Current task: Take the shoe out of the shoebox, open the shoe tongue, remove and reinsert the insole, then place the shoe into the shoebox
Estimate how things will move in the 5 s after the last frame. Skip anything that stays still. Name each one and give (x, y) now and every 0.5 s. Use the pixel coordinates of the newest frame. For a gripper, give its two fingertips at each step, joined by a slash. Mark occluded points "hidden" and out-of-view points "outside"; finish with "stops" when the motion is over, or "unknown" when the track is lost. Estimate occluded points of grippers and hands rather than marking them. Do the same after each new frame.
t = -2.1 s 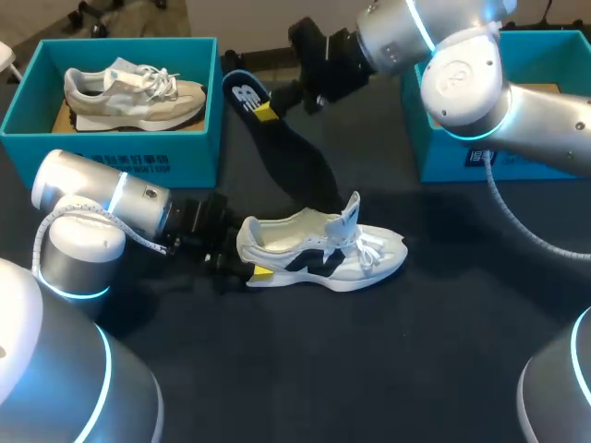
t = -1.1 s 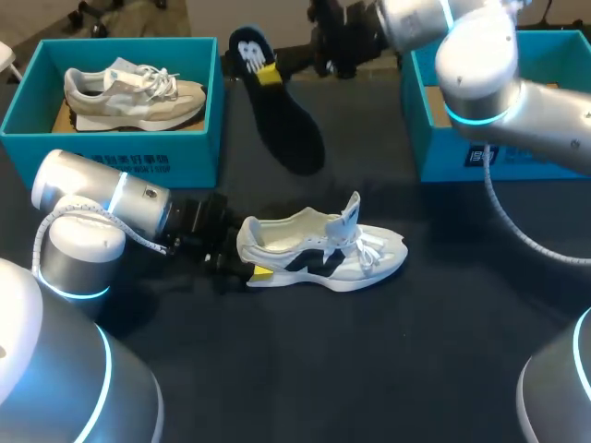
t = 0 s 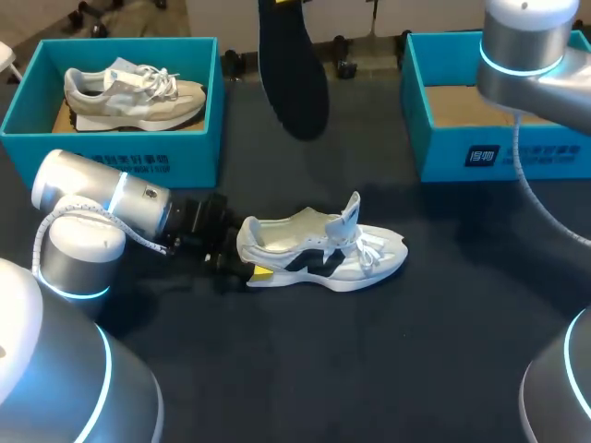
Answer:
black and blue insole: (290, 51) (294, 55) (305, 54) (339, 57) (347, 87) (358, 110) (356, 125) (348, 136) stops
robot's right gripper: outside (280, 1)/(280, 2) outside outside (331, 33)/(331, 33) (342, 56)/(342, 57) (339, 70)/(339, 71) (336, 80)/(336, 80) stops

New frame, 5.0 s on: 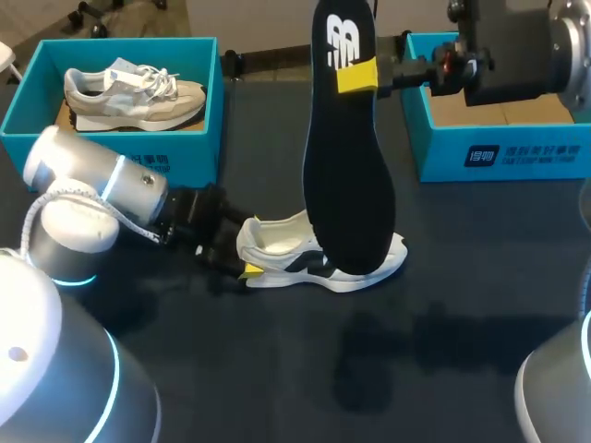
robot's left gripper: (266, 236)/(261, 271) (253, 229)/(249, 263) (251, 229)/(248, 263) (252, 216)/(253, 251) (256, 212)/(257, 250) (261, 210)/(261, 249) (263, 209)/(263, 249) (274, 187)/(277, 228) (293, 187)/(297, 225) (306, 209)/(309, 239) (309, 228)/(309, 231)

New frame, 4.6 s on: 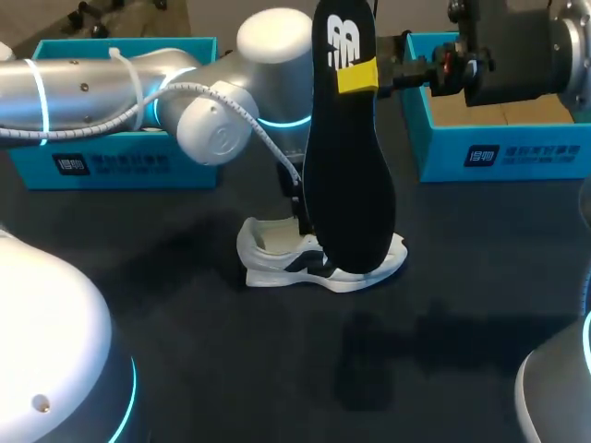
white sneaker with black logo: (321, 249) (322, 251) (322, 242) (318, 241) (314, 241) (312, 242) (317, 249) (318, 262) (319, 275) stops
robot's left gripper: (307, 212)/(309, 237) (310, 232)/(310, 234) (313, 221)/(312, 222) (314, 217)/(313, 219) (308, 223)/(307, 223) (315, 223)/(313, 223) (326, 230)/(324, 230) (328, 249)/(326, 248) (332, 260)/(330, 259) (355, 253)/(321, 243) (370, 221)/(324, 215)

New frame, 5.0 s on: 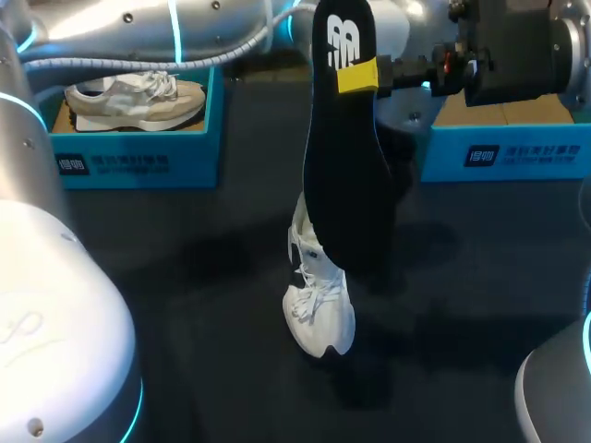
black and blue insole: (348, 140) (361, 140) (396, 148) (445, 162) (448, 161) (440, 156) (431, 150) (428, 141) (409, 119) (380, 123) (373, 122)
robot's left gripper: (370, 221)/(324, 215) (377, 182)/(327, 182) (351, 157)/(298, 163) (325, 134)/(271, 147) (324, 133)/(271, 150) (326, 129)/(274, 149) (343, 98)/(293, 127) (344, 80)/(300, 114) (342, 78)/(310, 116) (348, 76)/(332, 118) (364, 81)/(357, 123)
robot's right gripper: (338, 84)/(338, 84) (349, 80)/(349, 81) (399, 93)/(399, 94) (450, 105)/(450, 106) (453, 100)/(453, 102) (427, 100)/(427, 102) (425, 96)/(425, 98) (426, 91)/(426, 93) (409, 71)/(409, 73) (380, 75)/(380, 76) (360, 76)/(360, 78)

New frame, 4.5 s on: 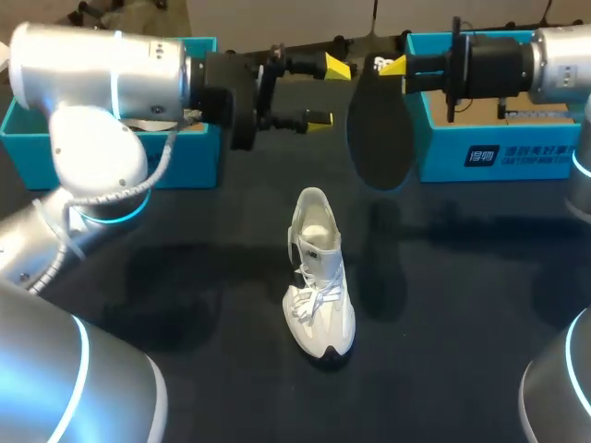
black and blue insole: (380, 123) (373, 122) (365, 122) (360, 116) (351, 111) (342, 112) (343, 113) (345, 111) (345, 100) (345, 96) (345, 101)
robot's left gripper: (348, 76)/(332, 118) (364, 81)/(357, 123) (367, 96)/(365, 115) (363, 105)/(363, 108) (351, 100)/(351, 103) (343, 101)/(343, 104) (342, 101)/(342, 104) (348, 108)/(348, 112) (341, 105)/(340, 109) (345, 94)/(345, 97) (344, 101)/(344, 102)
robot's right gripper: (380, 75)/(380, 76) (360, 76)/(360, 78) (359, 78)/(359, 80) (358, 78)/(358, 85) (371, 63)/(373, 108) (399, 71)/(400, 116) (429, 78)/(427, 122) stops

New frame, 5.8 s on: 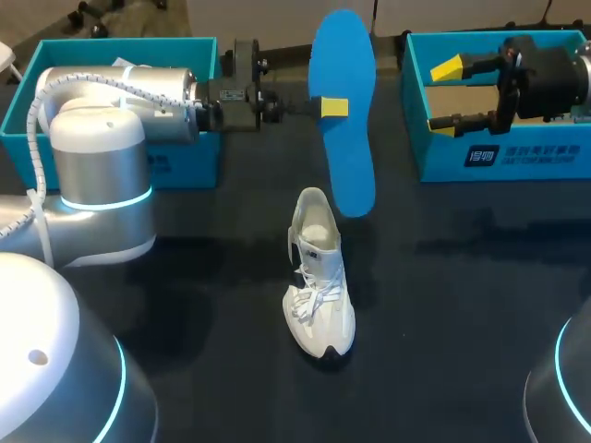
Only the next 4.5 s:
black and blue insole: (344, 111) (343, 123) (346, 134) (350, 139) stops
robot's left gripper: (347, 107)/(347, 107) (343, 111)/(342, 109) (346, 118)/(345, 116) (352, 124)/(352, 122) stops
robot's right gripper: (431, 80)/(428, 124) (431, 78)/(430, 120) (424, 65)/(436, 106) (400, 48)/(431, 86) (385, 46)/(433, 74) (362, 56)/(420, 71) (340, 65)/(402, 68) (331, 70)/(393, 66) (323, 64)/(386, 63) (349, 58)/(411, 67)

